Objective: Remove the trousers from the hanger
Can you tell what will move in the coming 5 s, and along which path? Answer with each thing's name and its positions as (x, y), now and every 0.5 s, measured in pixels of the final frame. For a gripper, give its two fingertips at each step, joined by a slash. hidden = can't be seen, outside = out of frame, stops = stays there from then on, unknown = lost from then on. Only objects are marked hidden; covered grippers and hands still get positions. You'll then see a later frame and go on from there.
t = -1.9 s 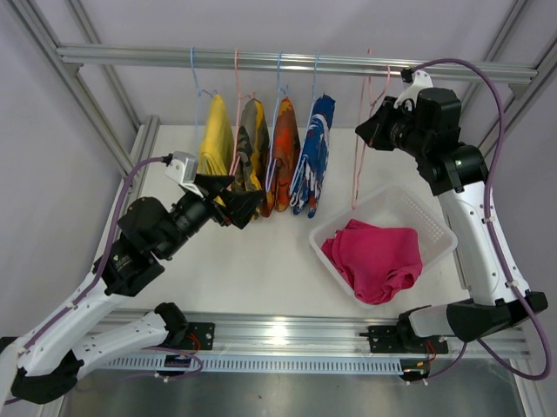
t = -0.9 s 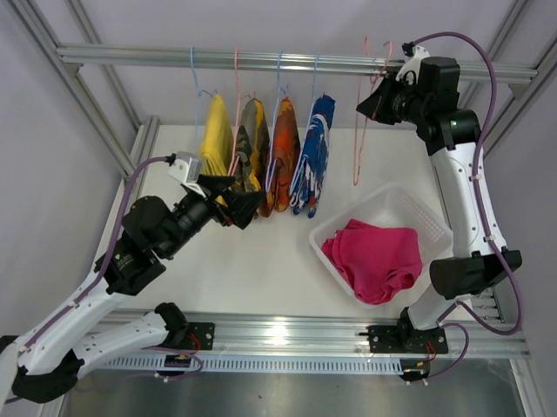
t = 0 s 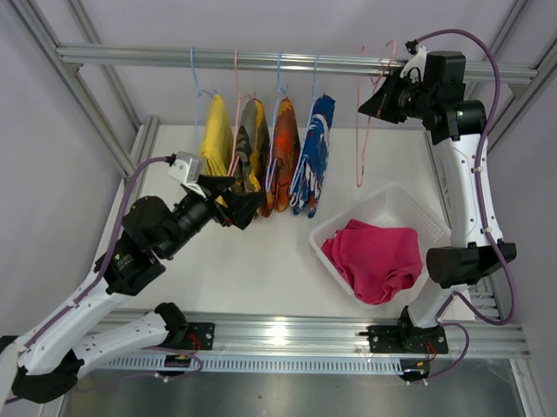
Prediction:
pink wire hanger: (366, 111) (363, 120) (359, 124) stops
blue patterned trousers: (312, 156) (312, 156) (312, 156) (312, 156) (312, 156) (312, 156) (312, 153) (312, 149) (309, 145) stops
left gripper: (235, 178)/(264, 194) (235, 179)/(264, 194) (235, 179)/(264, 195) (232, 179)/(263, 195) (222, 175)/(253, 190) (216, 173)/(248, 187) stops
right gripper: (358, 109)/(359, 111) (358, 108)/(360, 112) (354, 111)/(367, 115) (361, 130)/(383, 138) (321, 133)/(342, 143) (296, 139)/(315, 148) (293, 146)/(310, 155) (300, 144)/(309, 149) (306, 137)/(308, 140) (305, 135)/(308, 138) (306, 131)/(309, 133)

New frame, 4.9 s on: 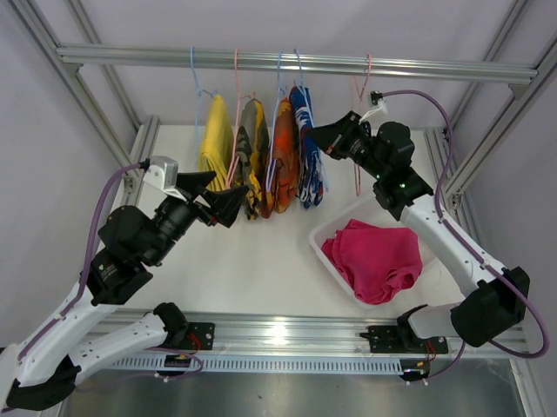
pink wire hanger: (359, 124) (359, 124) (359, 124) (359, 124) (359, 124) (363, 124) (370, 124) stops
blue wire hanger: (310, 122) (315, 119) (321, 115) (333, 116) (358, 138) (377, 158) (385, 172) (384, 177) (381, 179) (382, 182) (383, 187)
blue patterned trousers: (307, 147) (308, 149) (310, 145) (313, 142) (327, 157) (343, 175) (357, 191) (358, 192) (357, 191) (355, 192) (352, 193)
left gripper: (215, 173)/(248, 187) (215, 173)/(249, 187) (217, 174)/(250, 188) (221, 175)/(254, 190) (252, 194)/(281, 207) (285, 212)/(310, 224) (320, 218)/(344, 234) (343, 210)/(373, 232) (349, 206)/(385, 228) (348, 199)/(386, 220) (349, 198)/(380, 215)
right gripper: (305, 131)/(308, 134) (312, 126)/(315, 129) (320, 122)/(323, 125) (331, 122)/(334, 126) (360, 146)/(363, 149) (381, 168)/(383, 171) (384, 182)/(387, 185) (381, 186)/(384, 190) (379, 189)/(381, 193) (379, 193)/(382, 197) (381, 199)/(384, 203)

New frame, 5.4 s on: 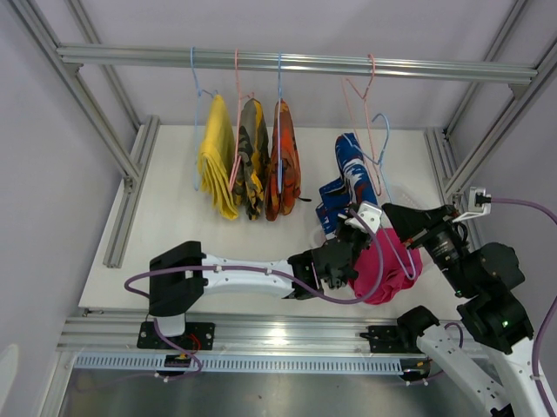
blue wire hanger: (382, 191) (380, 199) (370, 194) (359, 192) (350, 196) (342, 205) (336, 214) (344, 219) (369, 213) (405, 205) (430, 204)
blue patterned trousers: (349, 193) (347, 193) (329, 183) (317, 172) (320, 169) (316, 184) (305, 197) (275, 205) (261, 219) (263, 234) (284, 244)
left gripper: (358, 204)/(365, 209) (357, 204)/(364, 209) (338, 195)/(345, 199) (327, 186)/(334, 190) (327, 179)/(334, 184) (307, 177)/(313, 183) (284, 174)/(289, 180) (254, 183)/(259, 189) (234, 203)/(238, 210) (243, 220)/(246, 226) (274, 227)/(278, 233)
right gripper: (382, 205)/(385, 208) (379, 214)/(381, 217) (371, 218)/(374, 221) (362, 219)/(364, 223) (353, 222)/(356, 226) (350, 230)/(353, 234) (347, 238)/(350, 241) (355, 239)/(358, 243) (382, 232)/(385, 235) (413, 224)/(417, 226) (436, 224)/(439, 226)

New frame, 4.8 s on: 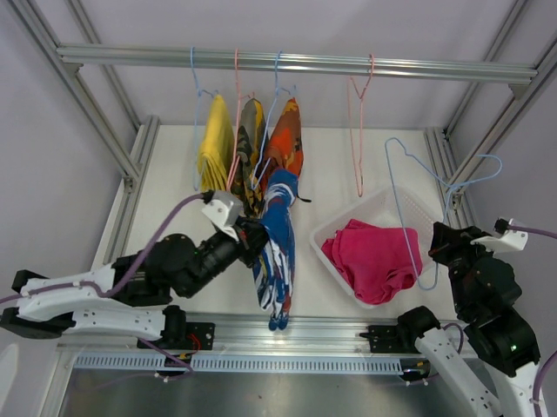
blue wire hanger: (429, 203) (433, 207) (432, 211) (436, 214) (439, 217) (443, 219) (447, 220) (450, 222) (466, 222) (473, 228) (478, 232)
blue patterned trousers: (275, 246) (304, 241) (326, 232) (343, 239) (361, 247) (367, 252) (374, 257) (381, 262) (386, 263) (387, 264) (388, 268)
left gripper: (265, 229)/(268, 235) (295, 222)/(299, 228) (321, 215)/(325, 221) (351, 217)/(356, 223) (381, 219)/(386, 224) (392, 223)/(397, 228) (401, 227)/(407, 233) (389, 211)/(417, 237) (370, 207)/(413, 237) (370, 224)/(405, 247) (376, 234)/(402, 252)
right gripper: (434, 223)/(438, 225) (439, 226)/(442, 228) (438, 230)/(441, 232) (441, 234)/(445, 236) (445, 238)/(448, 240) (446, 238)/(450, 240) (448, 239)/(451, 241) (449, 238)/(452, 240) (464, 238)/(467, 240) (470, 243)/(474, 245) (476, 248)/(479, 250)

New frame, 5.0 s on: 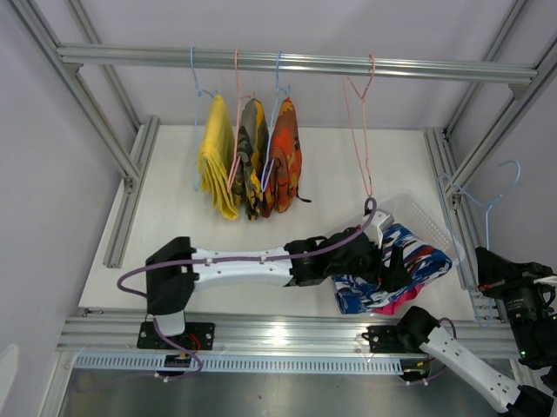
blue wire hanger: (479, 233) (439, 204) (412, 161) (413, 121) (405, 117) (395, 127) stops
left gripper: (376, 235)/(402, 252) (314, 185)/(349, 209) (223, 171)/(261, 183) (219, 173)/(255, 184) (203, 169)/(236, 184) (202, 169)/(235, 184) (199, 168)/(236, 181) (188, 167)/(231, 174) (172, 164)/(215, 167) (165, 163)/(209, 163) (164, 163)/(208, 162)
right gripper: (476, 248)/(480, 250) (439, 218)/(442, 220) (410, 173)/(414, 174) (410, 131)/(413, 133) (404, 129)/(407, 131) (391, 144)/(395, 149) (391, 149)/(401, 167) (387, 141)/(405, 171) (341, 126)/(367, 154) (290, 129)/(317, 147) (268, 130)/(290, 145)

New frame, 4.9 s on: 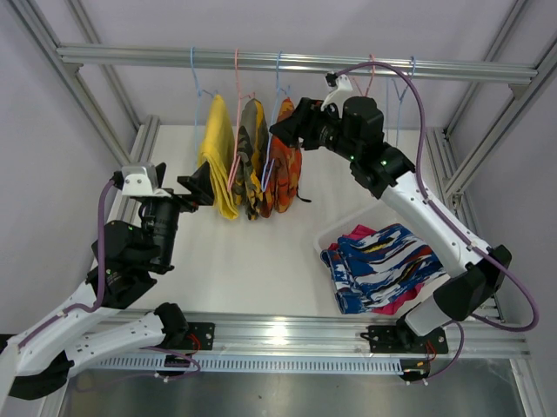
blue wire hanger: (275, 123) (276, 123) (276, 122) (276, 121) (274, 120) (272, 120) (266, 119) (266, 118) (266, 102) (284, 109) (303, 120)
orange camouflage trousers: (283, 157) (284, 154) (283, 154) (281, 145) (281, 146) (278, 151) (274, 152) (271, 155) (267, 146) (280, 146) (296, 148)
left gripper: (164, 163)/(208, 162) (166, 163)/(209, 162) (169, 163)/(212, 163) (174, 163)/(216, 164) (177, 164)/(220, 165) (179, 165)/(222, 166) (180, 165)/(223, 166) (182, 165)/(225, 167) (185, 165)/(227, 167) stops
right gripper: (270, 129)/(293, 145) (258, 132)/(275, 144) (255, 131)/(258, 135) (258, 132)/(260, 134) (257, 130)/(259, 133) (255, 129)/(258, 132) (247, 128)/(250, 130) (248, 124)/(250, 128) (253, 102)/(256, 105) (271, 111)/(274, 114) (290, 124)/(292, 128)

